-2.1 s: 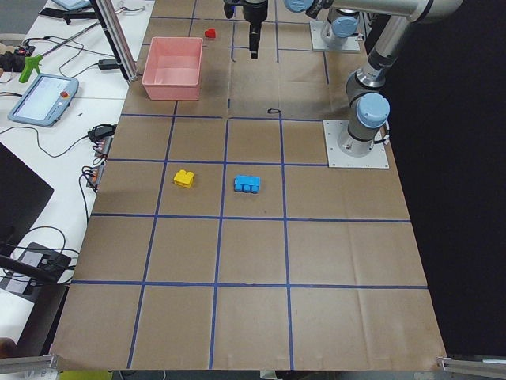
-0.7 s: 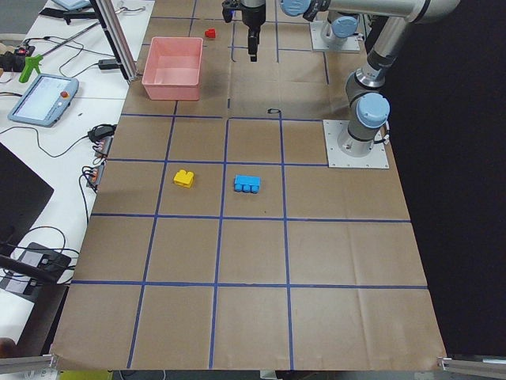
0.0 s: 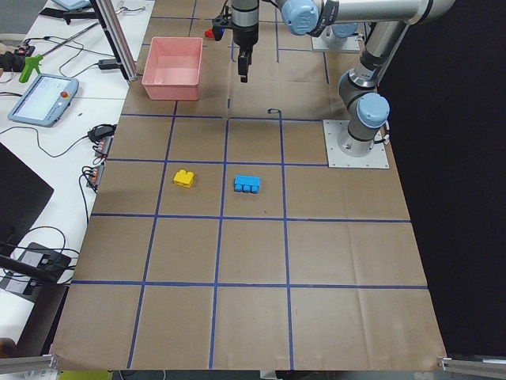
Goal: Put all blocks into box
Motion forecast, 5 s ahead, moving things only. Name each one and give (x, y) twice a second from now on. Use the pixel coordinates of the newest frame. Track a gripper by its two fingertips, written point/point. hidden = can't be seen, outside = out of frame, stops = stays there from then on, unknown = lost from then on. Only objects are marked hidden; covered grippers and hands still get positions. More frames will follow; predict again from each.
blue block: (247, 184) (247, 184) (247, 184) (247, 184) (247, 184) (247, 184) (247, 184) (248, 184) (245, 181) (241, 178) (218, 142)
robot's left gripper: (244, 83)/(248, 67) (242, 127)/(246, 108) (238, 159)/(241, 139) (237, 176)/(239, 157) (236, 188)/(237, 169) (241, 190)/(242, 171) (243, 191)/(244, 172) (244, 191)/(244, 176) (243, 191)/(243, 178) (238, 187)/(238, 174) (220, 159)/(222, 145)
robot's right gripper: outside outside outside outside outside outside (246, 5)/outside (246, 10)/(248, 2) (247, 12)/(250, 5) (250, 13)/(252, 7) (251, 8)/(251, 5)

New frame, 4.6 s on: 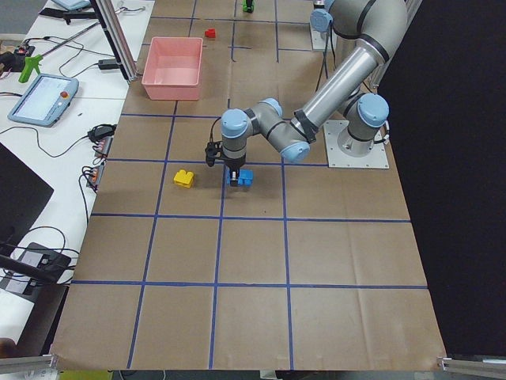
blue block: (240, 177) (214, 134) (187, 91) (173, 65) (174, 66) (181, 79) hidden hidden hidden hidden hidden
green block: (247, 7) hidden hidden hidden hidden hidden hidden hidden (175, 31) (181, 46) (187, 62)
robot's left gripper: (235, 185)/(236, 172) (216, 151)/(218, 137) (181, 97)/(185, 85) (165, 68)/(168, 59) (170, 68)/(171, 59) (175, 67)/(174, 56) (165, 69)/(165, 55) (150, 105)/(155, 88) (158, 154)/(168, 134) (173, 176)/(185, 157) (173, 183)/(185, 165)
robot's right gripper: (250, 13)/(252, 7) (251, 5)/(251, 4) outside outside outside outside outside (182, 14)/(181, 14) (182, 40)/(180, 39) (187, 46)/(180, 45) (190, 45)/(179, 43)

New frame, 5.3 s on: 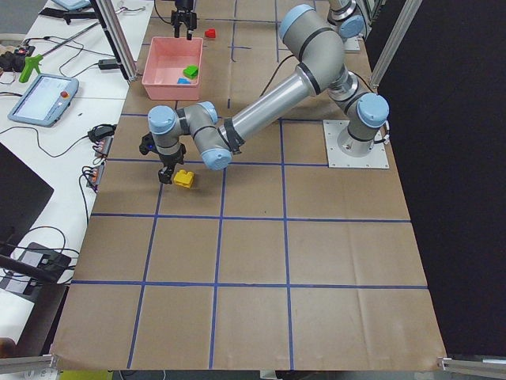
yellow block: (183, 178) (183, 178) (183, 178) (182, 178) (178, 153) (169, 103) (165, 71) (171, 74) (174, 77) (168, 80) (162, 82)
robot's left gripper: (171, 182)/(181, 164) (173, 183)/(183, 165) (180, 186)/(189, 168) (183, 185)/(189, 171) (173, 175)/(179, 163) (159, 119)/(164, 109) (168, 67)/(168, 56) (176, 68)/(174, 59) (171, 68)/(169, 54) (165, 73)/(166, 57) (192, 76)/(195, 60)
robot's right gripper: (189, 41)/(178, 38) (188, 11)/(181, 5) (202, 7)/outside (209, 22)/(207, 12) (214, 31)/(213, 21) (215, 36)/(214, 26) (214, 38)/(214, 28) (215, 37)/(215, 33) (212, 26)/(211, 22) (199, 9)/(198, 7) (180, 26)/(179, 24)

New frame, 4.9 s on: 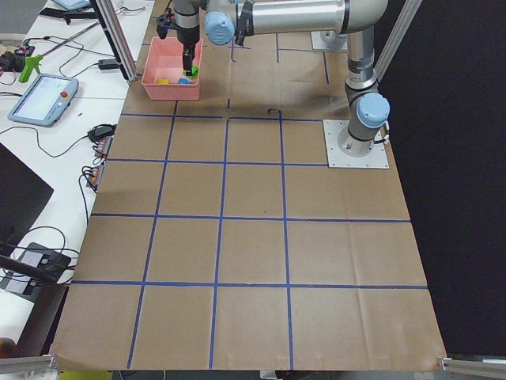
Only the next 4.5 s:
red block: hidden hidden (168, 52) (178, 73) stops
robot's left gripper: (188, 76)/(191, 60) (216, 71)/(218, 55) (223, 67)/(226, 51) (225, 63)/(229, 48) stops
robot's right gripper: (182, 22)/(181, 20) (171, 49)/(168, 48) (174, 52)/(170, 49) (187, 51)/(182, 48) (210, 23)/(207, 18) outside outside (254, 1)/outside stops

